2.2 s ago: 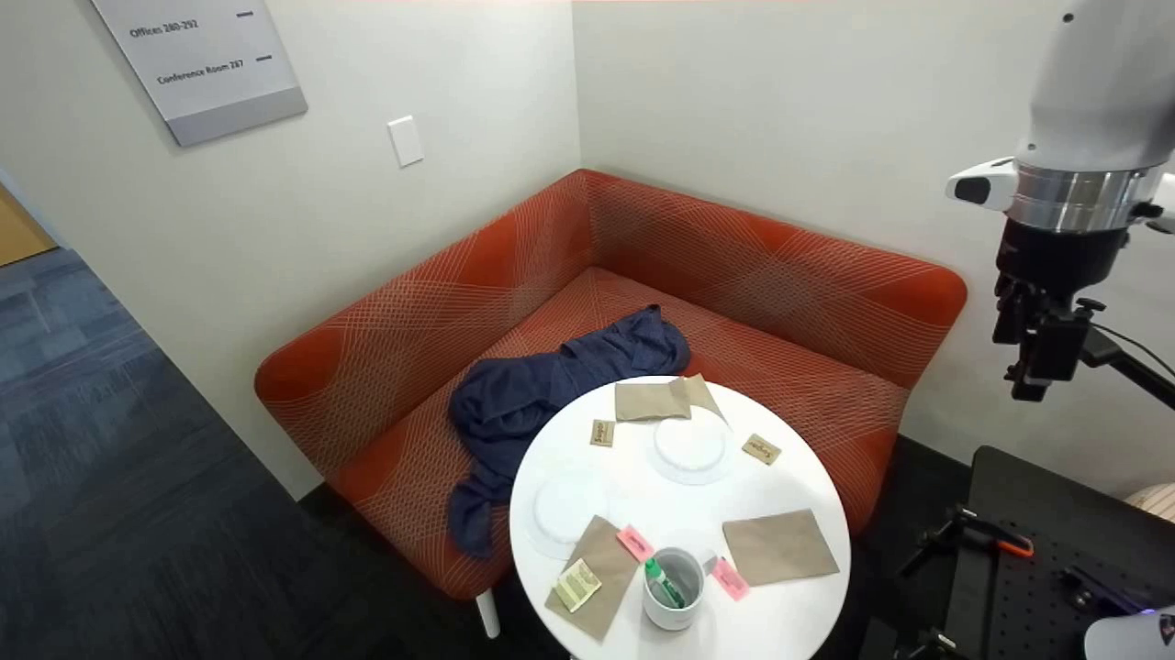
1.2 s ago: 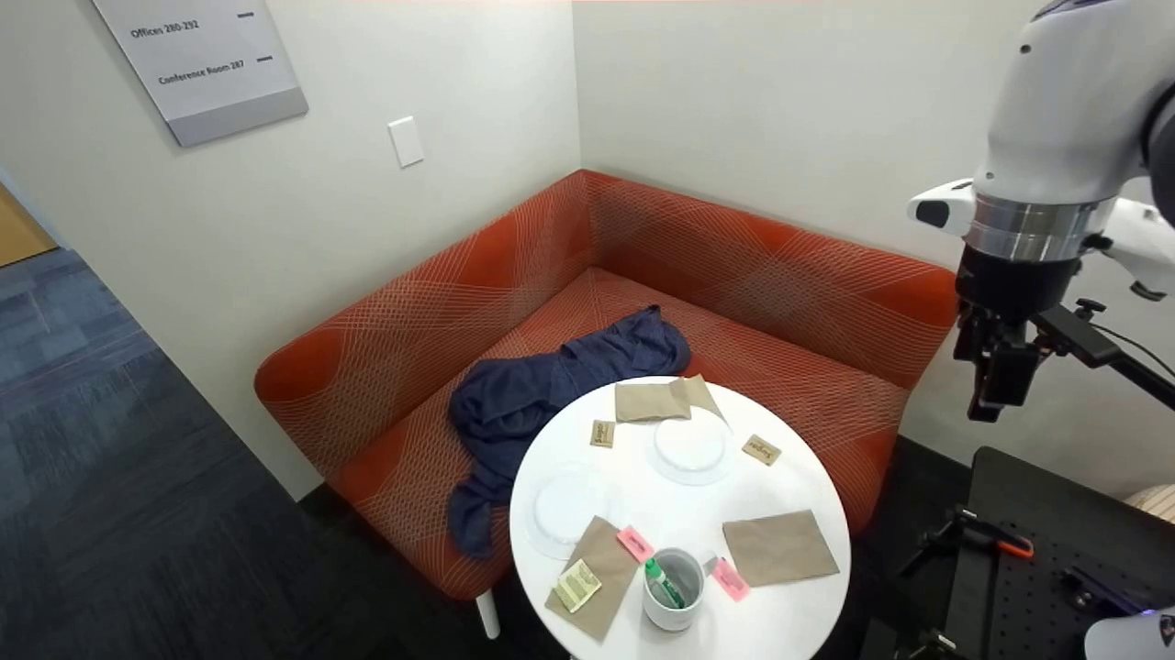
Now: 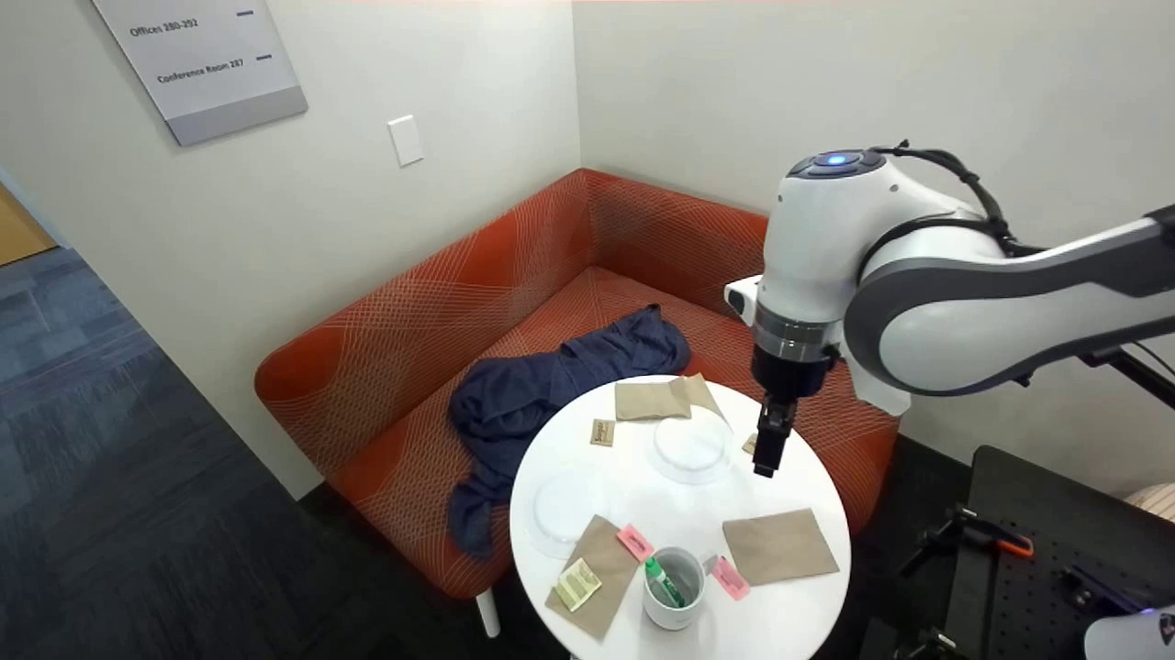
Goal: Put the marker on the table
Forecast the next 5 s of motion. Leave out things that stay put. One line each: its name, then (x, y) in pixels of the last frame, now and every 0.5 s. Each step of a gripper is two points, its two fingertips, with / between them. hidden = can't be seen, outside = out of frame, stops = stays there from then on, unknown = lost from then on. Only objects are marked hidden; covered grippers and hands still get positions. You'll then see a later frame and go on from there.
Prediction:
gripper: (773, 419)/(761, 470) (706, 435)/(680, 480) (662, 457)/(632, 501) (654, 466)/(625, 513) (656, 472)/(627, 520) (671, 502)/(645, 554) (687, 521)/(662, 573) (685, 537)/(666, 579) (675, 552)/(659, 589) (657, 554)/(645, 579) (657, 556)/(646, 581)

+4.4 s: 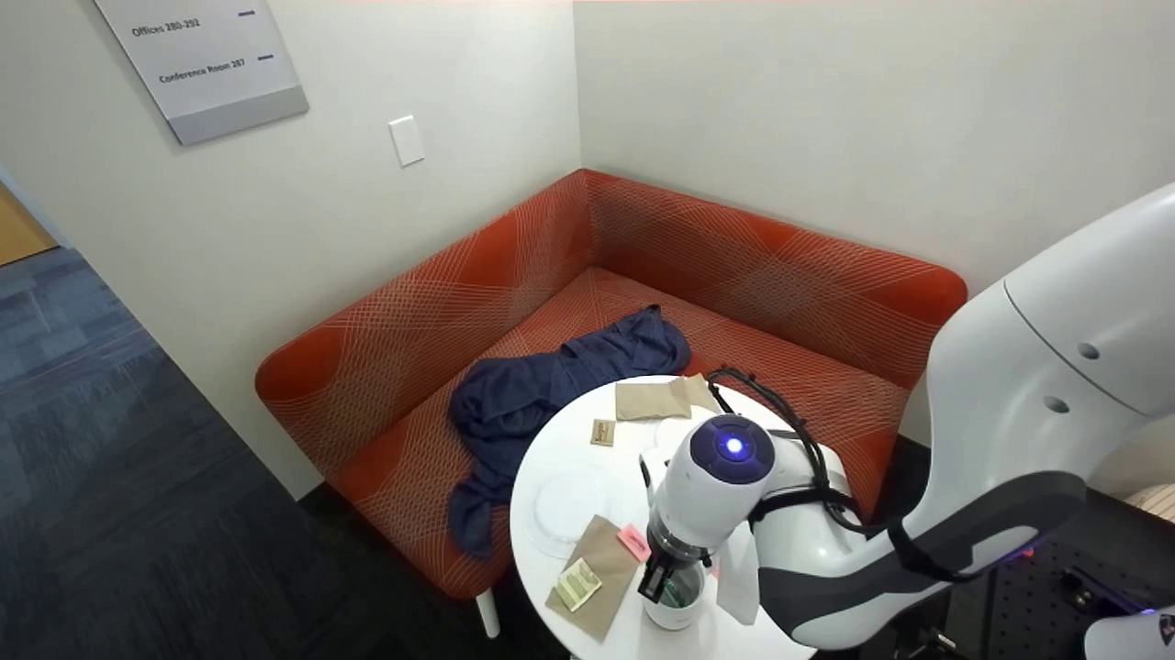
green marker: (666, 585) (666, 585) (666, 585) (668, 589) (668, 593) (667, 572) (666, 538) (675, 496) (711, 460) (740, 430) (745, 424)
gripper: (659, 555)/(648, 580) (657, 555)/(645, 581) (654, 565)/(649, 576) (658, 570)/(653, 582) (665, 578)/(661, 591) (660, 551)/(654, 564) (660, 509)/(653, 522) (681, 476)/(672, 486) (715, 429)/(705, 436) (741, 399)/(732, 406) (746, 398)/(739, 405)

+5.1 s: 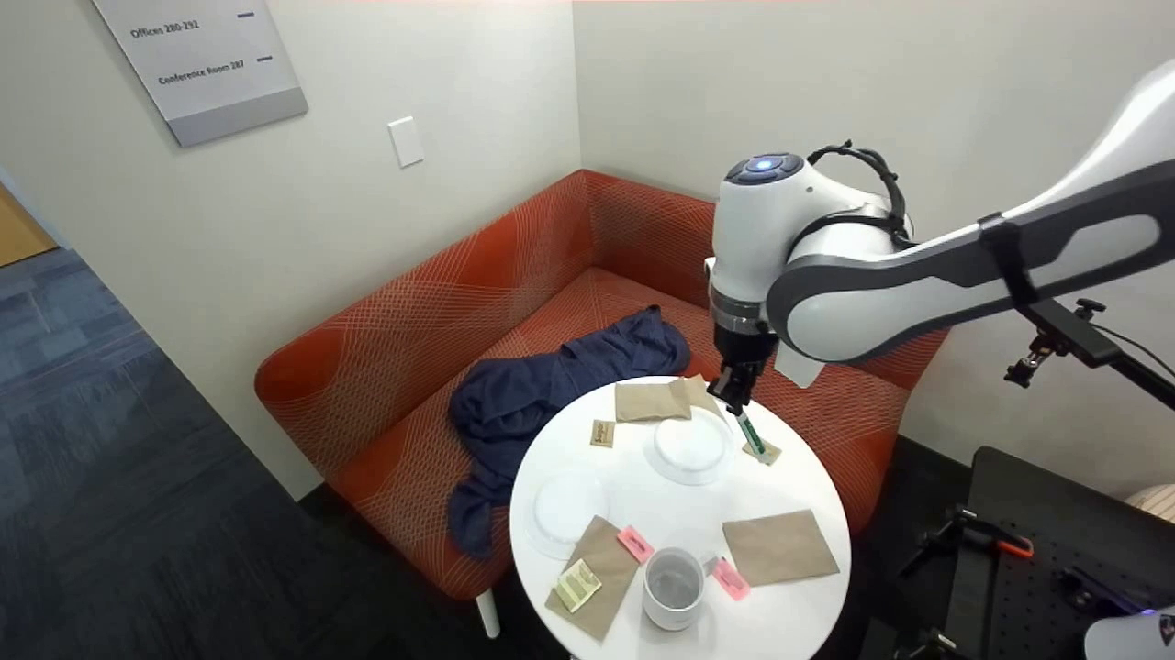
green marker: (744, 425) (720, 433) (701, 440) (700, 469) (695, 482) (690, 488) (686, 493) stops
gripper: (739, 401)/(733, 409) (710, 408)/(705, 416) (691, 419)/(687, 426) (685, 449)/(682, 457) (680, 463)/(678, 471) (675, 472)/(673, 479) (671, 468)/(665, 487) (652, 465)/(641, 506) (634, 460)/(620, 504) (648, 464)/(632, 510) (671, 469)/(652, 519)

